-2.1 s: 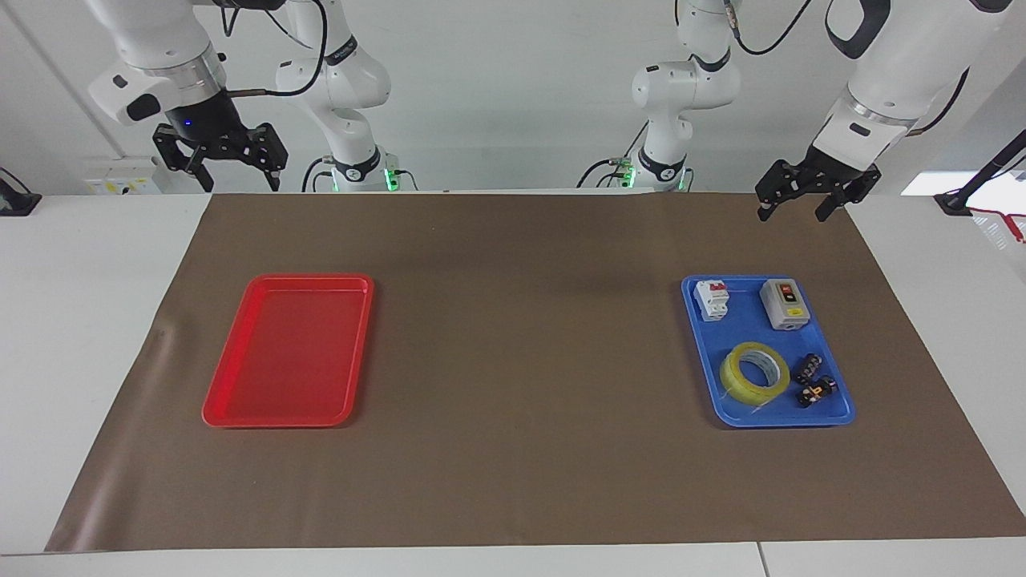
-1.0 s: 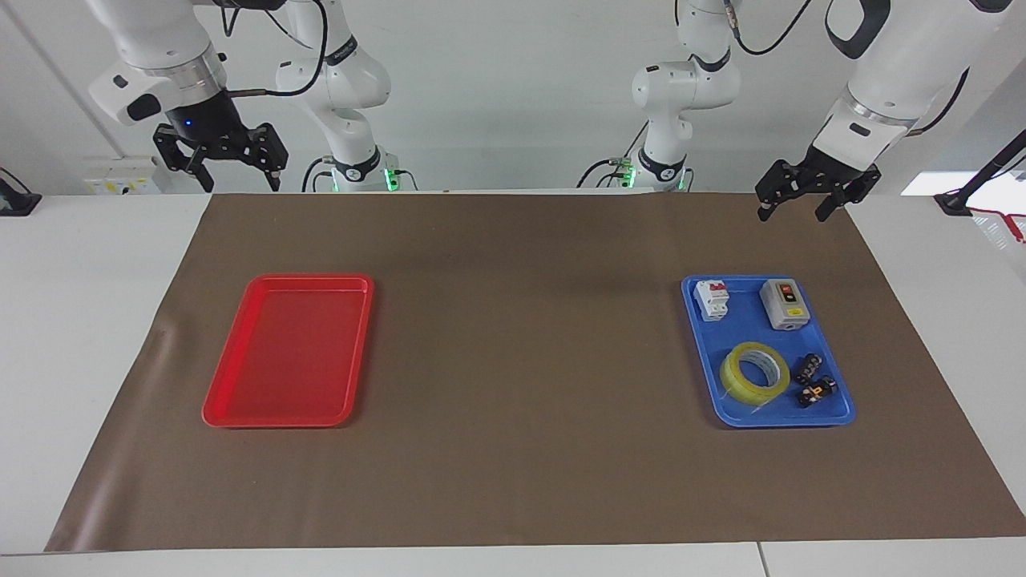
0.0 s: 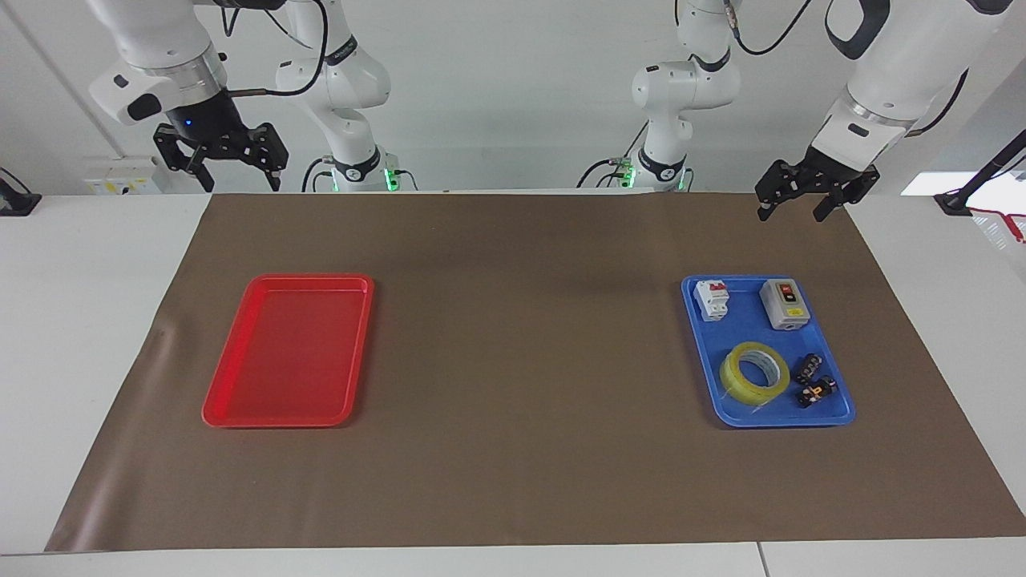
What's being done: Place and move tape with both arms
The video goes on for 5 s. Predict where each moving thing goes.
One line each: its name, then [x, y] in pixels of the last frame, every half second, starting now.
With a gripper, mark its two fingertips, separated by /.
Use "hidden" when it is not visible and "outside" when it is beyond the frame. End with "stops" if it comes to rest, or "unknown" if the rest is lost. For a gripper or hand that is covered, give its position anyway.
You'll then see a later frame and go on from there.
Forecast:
yellow tape roll: [755, 373] [755, 373] [755, 373] [755, 373] [755, 373] [755, 374] [756, 372] [752, 355] [616, 343] [517, 339] [493, 337]
robot's left gripper: [766, 216]/[818, 216] [778, 240]/[832, 239] [785, 322]/[836, 319] [782, 374]/[827, 369] [763, 377]/[805, 372] [760, 377]/[794, 372] [777, 375]/[786, 374] [778, 355]/[788, 354] [631, 343]/[641, 341] [520, 336]/[529, 333] [508, 335]/[518, 333]

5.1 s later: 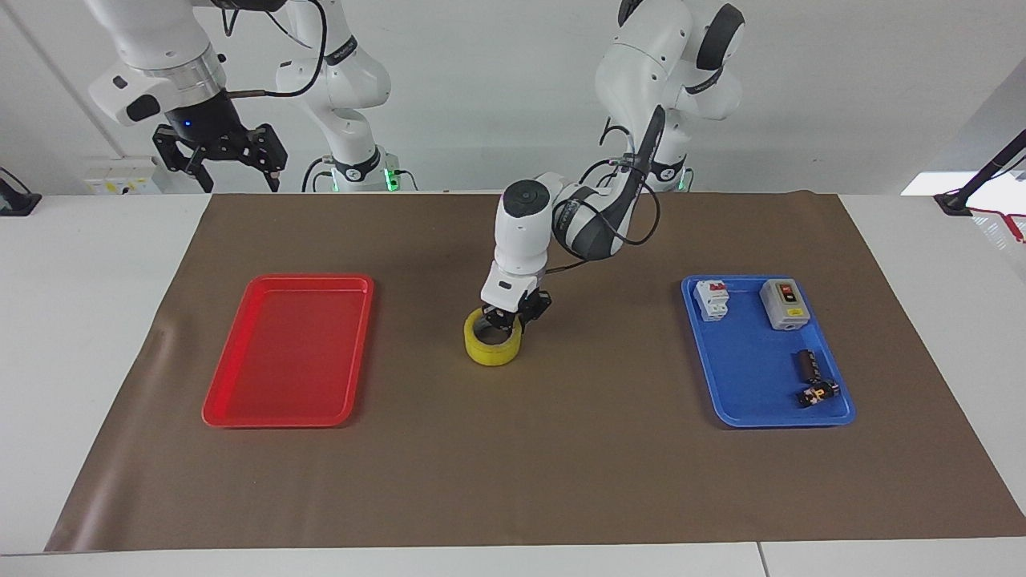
yellow tape roll: [492, 337] [492, 337] [492, 337] [492, 337] [492, 337] [492, 337] [492, 337] [488, 336] [446, 334] [333, 332] [289, 334]
robot's left gripper: [508, 335]/[518, 332] [512, 341]/[549, 331] [623, 322]/[668, 310] [719, 279]/[767, 272] [768, 247]/[820, 243] [762, 233]/[814, 232] stops
robot's right gripper: [211, 188]/[273, 187] [220, 189]/[281, 188] [284, 223]/[343, 218] [420, 301]/[470, 294] [443, 326]/[488, 317] [455, 345]/[497, 334] [458, 349]/[490, 341] [467, 351]/[477, 348] [427, 342]/[438, 341] [290, 346]/[302, 344] [263, 344]/[274, 342]

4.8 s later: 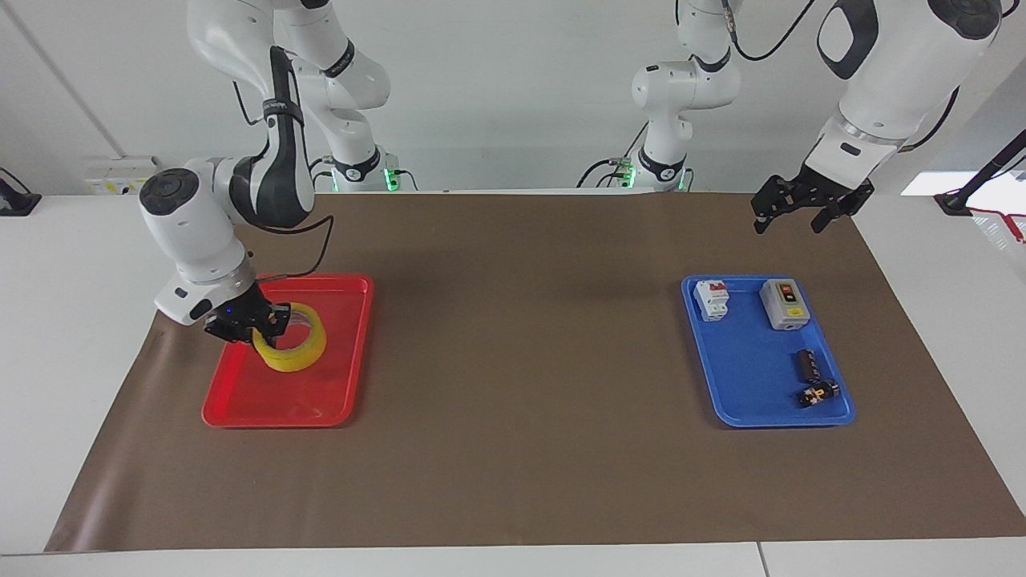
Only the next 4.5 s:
robot's right gripper: [260, 349]/[272, 347] [263, 344]/[274, 342] [269, 347]/[279, 345] [271, 349]/[284, 347] [226, 338]/[279, 333] [210, 253]/[267, 258] [186, 201]/[245, 209] [191, 201]/[249, 209] [192, 200]/[250, 208] [200, 201]/[259, 208]

